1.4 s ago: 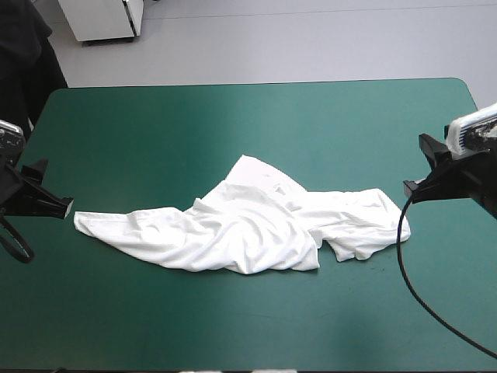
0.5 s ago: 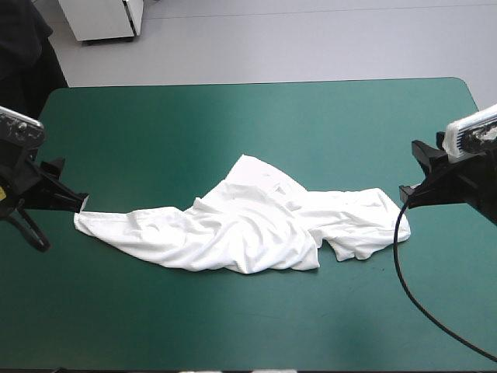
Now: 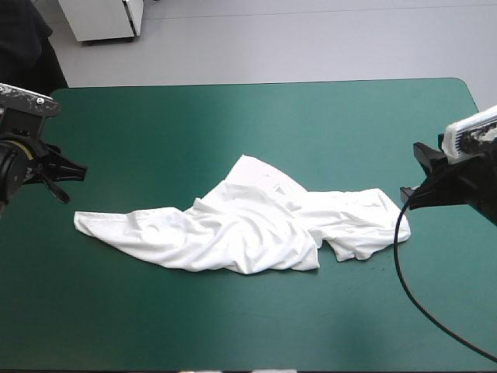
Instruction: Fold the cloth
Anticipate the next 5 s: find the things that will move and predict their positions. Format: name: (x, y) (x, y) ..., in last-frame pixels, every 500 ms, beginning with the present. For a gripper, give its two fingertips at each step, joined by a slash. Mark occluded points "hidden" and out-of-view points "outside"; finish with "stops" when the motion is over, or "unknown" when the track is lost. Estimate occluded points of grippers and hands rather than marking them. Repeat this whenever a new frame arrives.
left gripper: (51, 148)/(61, 150) (56, 172)/(72, 173) (61, 197)/(84, 195) (68, 216)/(93, 213) (85, 216)/(98, 216) (105, 196)/(111, 195) (119, 183)/(124, 181) (125, 180)/(130, 177) (127, 180)/(132, 177) (125, 178)/(130, 175) (120, 174)/(125, 171)
right gripper: (414, 148)/(417, 143) (403, 164)/(407, 158) (392, 180)/(397, 173) (384, 192)/(390, 185) (382, 193)/(389, 186) (370, 209)/(379, 201) (379, 219)/(396, 216) (399, 222)/(422, 221) (396, 228)/(417, 227) (394, 231)/(411, 230) (395, 213)/(406, 212)

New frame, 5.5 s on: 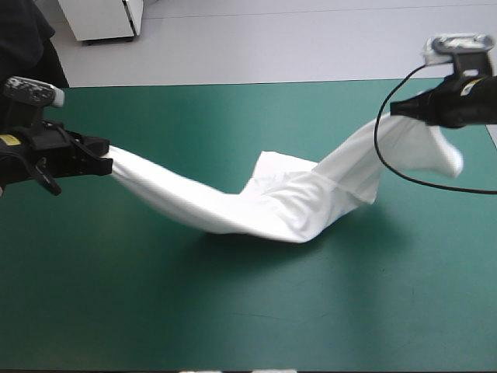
white T-shirt: (291, 186) (299, 148) (294, 281) (272, 225) (255, 182) stops
left gripper: (106, 149)/(109, 144) (26, 62)/(28, 54) outside outside (157, 126)/(166, 125) (154, 135)/(176, 132) (158, 158)/(178, 157) (163, 179)/(182, 182) (177, 194)/(195, 201) (187, 202)/(200, 209) (190, 205)/(196, 207)
right gripper: (405, 117)/(409, 113) outside outside outside (336, 129)/(341, 128) (354, 134)/(361, 133) (388, 147)/(394, 149) (416, 158)/(422, 166) (408, 160)/(416, 182) (401, 161)/(411, 186) (391, 164)/(401, 186)

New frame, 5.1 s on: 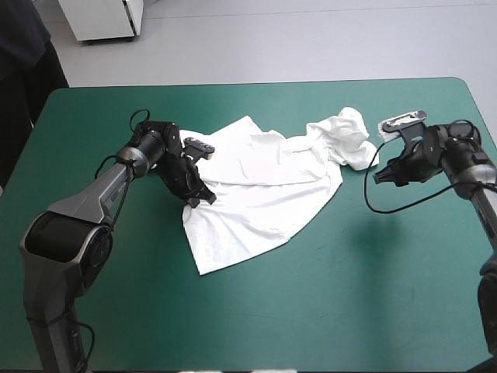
white T-shirt: (254, 181) (255, 182) (255, 182) (254, 178) (258, 180) (269, 201) (279, 221) (269, 194) (267, 190) (266, 194) (267, 194)
left gripper: (190, 205)/(195, 207) (197, 209)/(202, 211) (197, 210)/(202, 211) (185, 200)/(190, 200) (147, 175)/(151, 173) (97, 151)/(99, 146) (47, 128)/(46, 119) (158, 95)/(161, 89) (207, 110)/(211, 107) (211, 117)/(217, 116) (195, 119)/(207, 118)
right gripper: (389, 165)/(399, 186) (373, 145)/(381, 160) (361, 149)/(367, 160) (369, 146)/(373, 150) (400, 112)/(404, 113) (446, 62)/(450, 60) (492, 12)/(495, 7) (424, 40)/(427, 33) (397, 83)/(401, 80) (388, 102)/(393, 100) (389, 115)/(396, 113)

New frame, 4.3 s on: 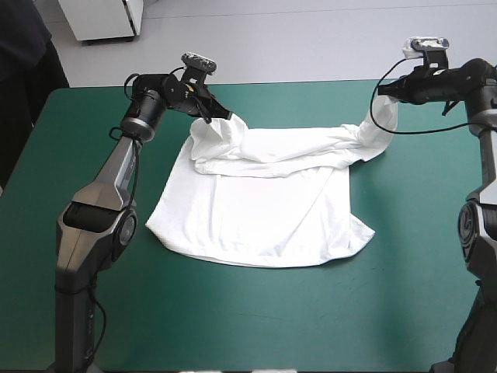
left gripper: (217, 117)/(221, 115) (201, 118)/(211, 117) (186, 120)/(200, 119) (170, 124)/(190, 122) (154, 168)/(171, 169) (139, 209)/(154, 213) (144, 214)/(157, 218) (149, 219)/(159, 224) (154, 224)/(162, 228) (161, 227)/(165, 228) (163, 228)/(168, 230)
right gripper: (388, 97)/(392, 96) (389, 110)/(395, 108) (389, 122)/(398, 120) (389, 136)/(400, 134) (380, 183)/(393, 195) (372, 226)/(386, 252) (370, 227)/(383, 250) (368, 228)/(381, 249) (363, 229)/(376, 242) (352, 234)/(367, 230) (354, 241)/(361, 239)

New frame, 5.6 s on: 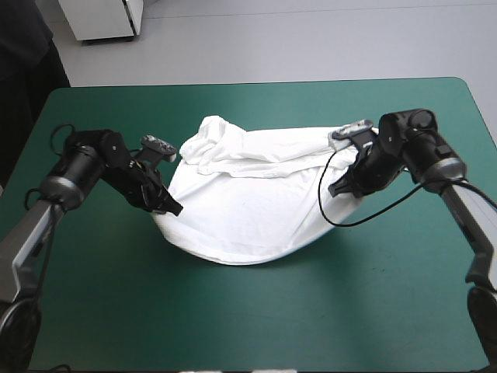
white T-shirt: (267, 188) (260, 172) (252, 163) (259, 127) (262, 76) (267, 43) (263, 88) (264, 115) (265, 160) (268, 201) (270, 213)
left gripper: (158, 212)/(163, 213) (114, 124)/(116, 116) (47, 59)/(45, 48) outside outside outside (162, 72)/(166, 68) (159, 114)/(164, 112) (150, 203)/(155, 202) (145, 283)/(151, 282) (134, 305)/(141, 304)
right gripper: (355, 195)/(360, 194) (396, 95)/(400, 90) (479, 4)/(485, 0) outside outside outside (360, 62)/(365, 61) (373, 126)/(378, 127) (381, 201)/(386, 200) (392, 291)/(398, 291) (401, 320)/(406, 321)

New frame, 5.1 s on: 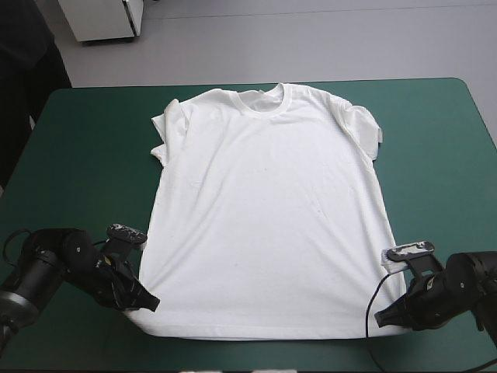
white T-shirt: (271, 215) (272, 217) (272, 218) (272, 218) (272, 218) (272, 218) (272, 218) (270, 201) (266, 167) (263, 132) (268, 77)
left gripper: (131, 309)/(137, 309) (127, 246)/(139, 255) (134, 218)/(150, 227) (143, 198)/(161, 204) (151, 189)/(167, 192) (158, 192)/(164, 193) (163, 192)/(168, 192) (151, 165)/(155, 163) (124, 108)/(127, 104) (96, 51)/(99, 44) (114, 12)/(117, 6)
right gripper: (403, 325)/(408, 326) (408, 252)/(419, 279) (397, 219)/(409, 238) (384, 193)/(396, 199) (377, 181)/(390, 179) (378, 184)/(394, 182) (365, 189)/(378, 187) (371, 157)/(376, 155) (394, 98)/(398, 95) (416, 40)/(420, 34) (405, 9)/(410, 4)

